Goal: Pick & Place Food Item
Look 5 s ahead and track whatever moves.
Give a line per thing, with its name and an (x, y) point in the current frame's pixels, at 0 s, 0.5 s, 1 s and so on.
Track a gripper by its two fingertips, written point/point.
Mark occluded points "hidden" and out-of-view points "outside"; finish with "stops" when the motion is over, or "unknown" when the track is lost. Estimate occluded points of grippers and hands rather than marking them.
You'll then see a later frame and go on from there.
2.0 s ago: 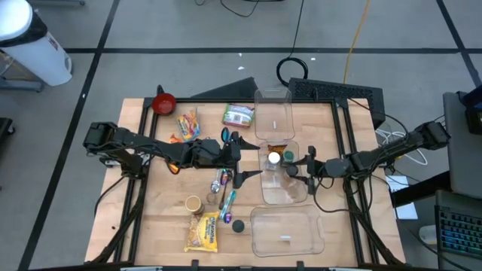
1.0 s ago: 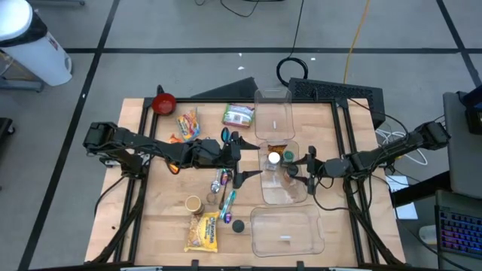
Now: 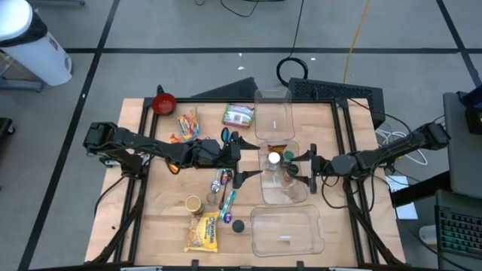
black-lidded spice jar with white label: (238, 226) (238, 226) (238, 226) (238, 226) (238, 225) (238, 225) (239, 213) (242, 193) (244, 188) (247, 185) (248, 186)
robot's left gripper: (260, 148)/(262, 170) (258, 152)/(259, 175) (239, 190)/(233, 215) (240, 204)/(236, 227) (244, 215)/(236, 236) (244, 216)/(237, 233) (241, 213)/(237, 223) (243, 187)/(242, 199) (245, 180)/(245, 193) (248, 178)/(248, 191) (248, 178)/(248, 192)
robot's right gripper: (290, 175)/(291, 161) (293, 184)/(290, 169) (297, 189)/(291, 174) (296, 189)/(291, 174) (296, 189)/(291, 174) (296, 189)/(291, 174) (296, 190)/(291, 174) (288, 184)/(286, 169) (273, 191)/(271, 175) (253, 197)/(251, 180) (246, 195)/(245, 185)

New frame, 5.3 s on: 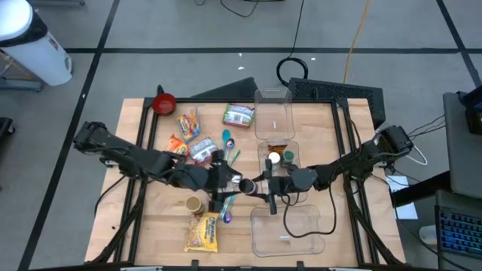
black-lidded spice jar with white label: (248, 186) (250, 184) (254, 184) (257, 187) (255, 187) (252, 189) (252, 184) (252, 184) (253, 182) (263, 176) (275, 173)
robot's left gripper: (242, 173)/(242, 190) (236, 165)/(236, 182) (249, 174)/(248, 190) (250, 185)/(246, 201) (267, 180)/(265, 197) (265, 189)/(263, 199) (265, 182)/(264, 191) (264, 182)/(263, 192) (264, 180)/(263, 190) (252, 170)/(249, 192) (250, 166)/(248, 186)
robot's right gripper: (246, 194)/(245, 185) (247, 190)/(247, 181) (247, 190)/(247, 181) (248, 191)/(248, 182) (248, 190)/(247, 181) (254, 195)/(252, 181) (267, 189)/(265, 174) (251, 190)/(250, 170) (250, 186)/(250, 174) (261, 181)/(261, 169) (275, 175)/(276, 165)

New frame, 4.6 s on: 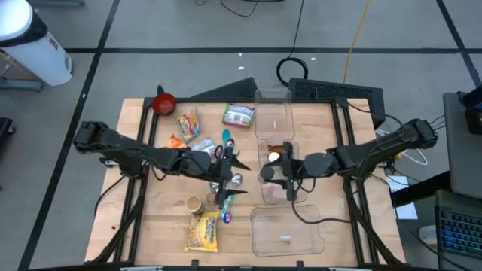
black-lidded spice jar with white label: (266, 175) (277, 172) stops
robot's left gripper: (251, 171)/(247, 193) (250, 164)/(248, 184) (250, 165)/(248, 185) (250, 165)/(248, 185) (250, 165)/(248, 185) (244, 171)/(243, 190) (213, 187)/(215, 205) (214, 189)/(214, 206) (214, 190)/(215, 203) (220, 196)/(221, 204) (229, 194)/(230, 205)
robot's right gripper: (265, 178)/(265, 166) (274, 175)/(275, 165) (277, 175)/(278, 166) (276, 179)/(279, 163) (274, 183)/(275, 166) (269, 192)/(268, 172) stops

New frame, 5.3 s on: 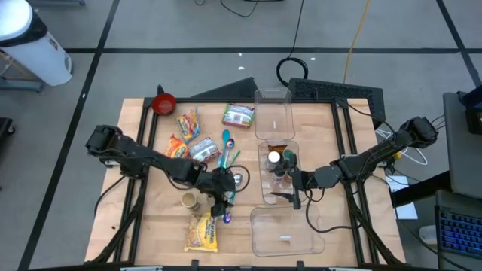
tan-lidded spice jar: (191, 202) (191, 202) (191, 196) (192, 186) (193, 181) (198, 177) (214, 173) (247, 184) (252, 185) (254, 184) (261, 182)
robot's left gripper: (232, 190)/(233, 205) (204, 178)/(206, 197) (185, 187)/(187, 203) (189, 180)/(192, 195) (196, 175)/(200, 190) (201, 173)/(205, 186) (225, 165)/(228, 182) (254, 177)/(255, 193) (258, 179)/(257, 195) stops
robot's right gripper: (270, 192)/(269, 173) (272, 194)/(271, 175) (271, 194)/(270, 175) (271, 194)/(270, 175) (271, 194)/(270, 175) (271, 194)/(270, 175) (271, 194)/(269, 174) (269, 193)/(268, 172) (258, 195)/(256, 174) (254, 193)/(252, 172) (253, 192)/(252, 177)

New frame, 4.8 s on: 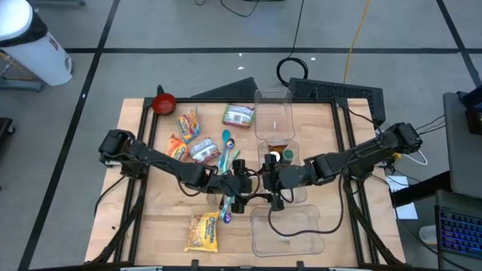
tan-lidded spice jar: (255, 184) (270, 181) (281, 182) (291, 185) (294, 186) (294, 188) stops
robot's left gripper: (258, 178)/(257, 194) (252, 175)/(252, 197) (245, 168)/(246, 190) (244, 167)/(246, 188) (244, 167)/(245, 188) (244, 167)/(245, 188) (244, 168)/(245, 188) (243, 170)/(245, 190) (218, 178)/(222, 196) (210, 187)/(213, 205) (211, 187)/(213, 203)
robot's right gripper: (253, 192)/(251, 177) (265, 189)/(263, 174) (290, 191)/(289, 176) (291, 191)/(291, 177) (294, 193)/(294, 180) (293, 196)/(292, 179) (294, 196)/(293, 181) (297, 196)/(292, 177) (302, 199)/(295, 179) stops

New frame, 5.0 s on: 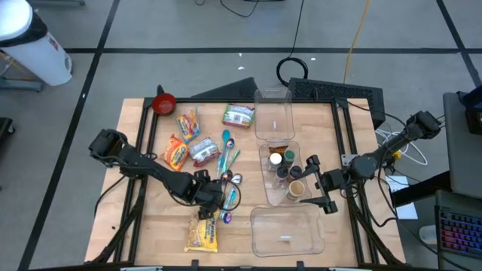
small clear jar: hidden hidden (240, 185) (240, 185) (241, 186) (249, 178) (261, 172) (258, 178) stops
robot's left gripper: (211, 187)/(213, 203) (214, 191)/(215, 200) (238, 179)/(238, 190) (239, 179)/(239, 190) (240, 178)/(240, 189) (236, 170)/(237, 191) (238, 159)/(239, 180) (262, 170)/(262, 190) (263, 175)/(263, 187) (259, 176)/(259, 188) (258, 174)/(259, 185)
robot's right gripper: (299, 201)/(292, 181) (296, 200)/(290, 181) (263, 196)/(263, 178) (242, 192)/(242, 174) (240, 191)/(240, 181) (250, 184)/(250, 174) (260, 179)/(261, 169) (258, 184)/(258, 174) (258, 184)/(258, 174) (267, 187)/(266, 168) (256, 184)/(256, 165)

